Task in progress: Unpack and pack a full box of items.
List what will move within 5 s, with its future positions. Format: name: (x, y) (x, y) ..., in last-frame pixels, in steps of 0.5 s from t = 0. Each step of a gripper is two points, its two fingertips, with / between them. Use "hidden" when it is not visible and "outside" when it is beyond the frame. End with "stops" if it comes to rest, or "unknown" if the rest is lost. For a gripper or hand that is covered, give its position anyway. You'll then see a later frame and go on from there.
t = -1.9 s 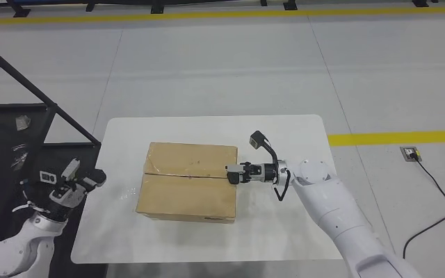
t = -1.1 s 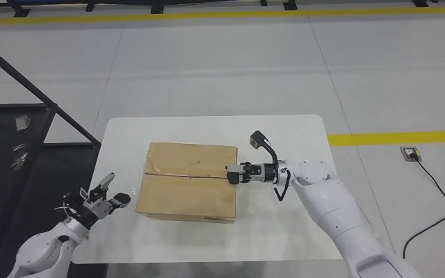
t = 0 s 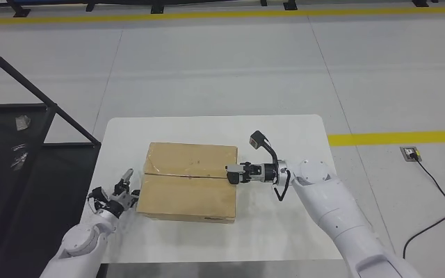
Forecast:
clear tape strip: (130, 193) (130, 193) (130, 193) (130, 193) (130, 193) (130, 193) (130, 193) (130, 193) (130, 193) hidden (138, 186)
robot's left gripper: (143, 193)/(130, 168) (129, 189)/(114, 167) (136, 197)/(121, 174) (146, 197)/(133, 172) (132, 186)/(116, 166) (124, 190)/(105, 170) (139, 203)/(120, 180) (143, 203)/(130, 181) (148, 199)/(137, 176) (149, 196)/(140, 175) (145, 192)/(134, 170)

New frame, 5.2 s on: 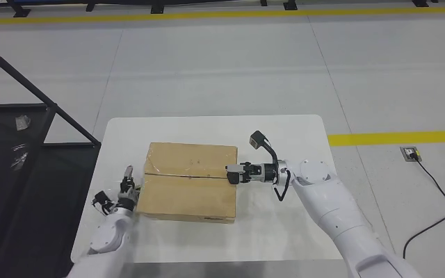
clear tape strip: (138, 186) (128, 174) (115, 170) (103, 166) (90, 162) (110, 162) (129, 163) (148, 163) (157, 167) (166, 170) (174, 172)
robot's left gripper: (143, 187)/(129, 166) (116, 170)/(86, 158) (105, 168)/(74, 161) (104, 165)/(67, 159) (98, 160)/(55, 159) (105, 153)/(63, 155) (123, 149)/(91, 149) (150, 155)/(132, 156) (176, 164)/(172, 168) (190, 165)/(192, 170) (203, 167)/(210, 172)
robot's right gripper: (227, 167)/(228, 175) (227, 167)/(228, 175) (227, 167)/(228, 175) (227, 167)/(228, 175) (225, 168)/(226, 176) (237, 174)/(235, 173) (256, 182)/(250, 178) (259, 185)/(253, 181) (266, 188)/(258, 185) (270, 189)/(261, 185) (276, 190)/(266, 186)

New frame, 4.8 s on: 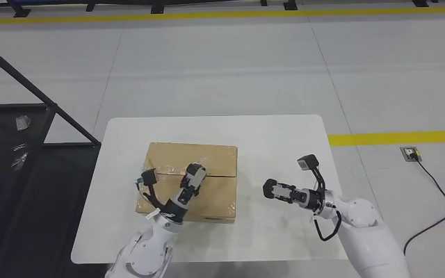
clear tape strip: (172, 172) (177, 172) (184, 173) (188, 174) stops
robot's left gripper: (199, 166)/(203, 170) (210, 168)/(218, 173) (222, 170)/(234, 174) (228, 167)/(239, 173) (149, 136)/(101, 136) (94, 159)/(32, 154) (162, 177)/(132, 152) (190, 172)/(180, 143) (210, 170)/(212, 145) (217, 170)/(223, 147) (240, 172)/(250, 150)
robot's right gripper: (274, 189)/(264, 186) (279, 191)/(268, 187) (288, 196)/(276, 191) (291, 196)/(278, 192) (285, 191)/(274, 187) (250, 194)/(251, 182) (254, 195)/(256, 183) (262, 192)/(262, 180) (276, 200)/(274, 188) (275, 202)/(273, 190) (279, 208)/(277, 195)

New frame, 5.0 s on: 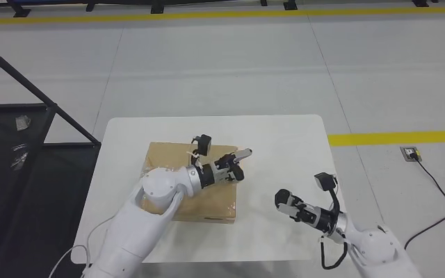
brown cardboard box: (188, 182) (188, 182) (188, 182) (188, 182) (188, 182) (188, 182) (189, 182) (194, 183) (202, 183) (207, 183) (207, 183)
clear tape strip: (189, 174) (189, 174) (189, 174) (189, 174) (189, 174) (189, 174) (191, 175) (195, 176) (201, 177) (204, 177) (205, 177)
robot's left gripper: (240, 172)/(250, 150) (228, 154)/(223, 130) (139, 158)/(107, 138) (125, 169)/(92, 150) (125, 172)/(93, 152) (129, 176)/(99, 155) (141, 181)/(114, 159) (147, 185)/(122, 163) (153, 185)/(129, 163) (160, 187)/(136, 165) (161, 189)/(137, 166)
robot's right gripper: (279, 208)/(277, 195) (276, 200)/(270, 183) (245, 167)/(245, 168) (244, 168)/(244, 174) (238, 169)/(240, 173) (234, 169)/(237, 176) (244, 161)/(234, 167) (225, 157)/(227, 171) (204, 162)/(212, 175) (179, 166)/(191, 179) (152, 170)/(167, 180)

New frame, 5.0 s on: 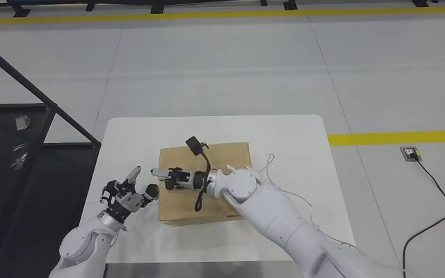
robot's left gripper: (161, 189)/(137, 166) (154, 187)/(129, 165) (144, 183)/(116, 162) (146, 182)/(118, 160) (147, 180)/(119, 159) (148, 180)/(120, 158) (149, 180)/(123, 158) (146, 182)/(118, 160) (148, 181)/(121, 159) (146, 180)/(117, 158) (135, 174)/(99, 156)
robot's right gripper: (152, 170)/(167, 180) (145, 172)/(162, 183) (167, 170)/(180, 181) (188, 164)/(199, 176) (204, 162)/(211, 173) (247, 161)/(244, 173) (261, 157)/(252, 169) (253, 153)/(249, 168) (259, 155)/(252, 171) (252, 156)/(248, 174) (281, 145)/(267, 159)

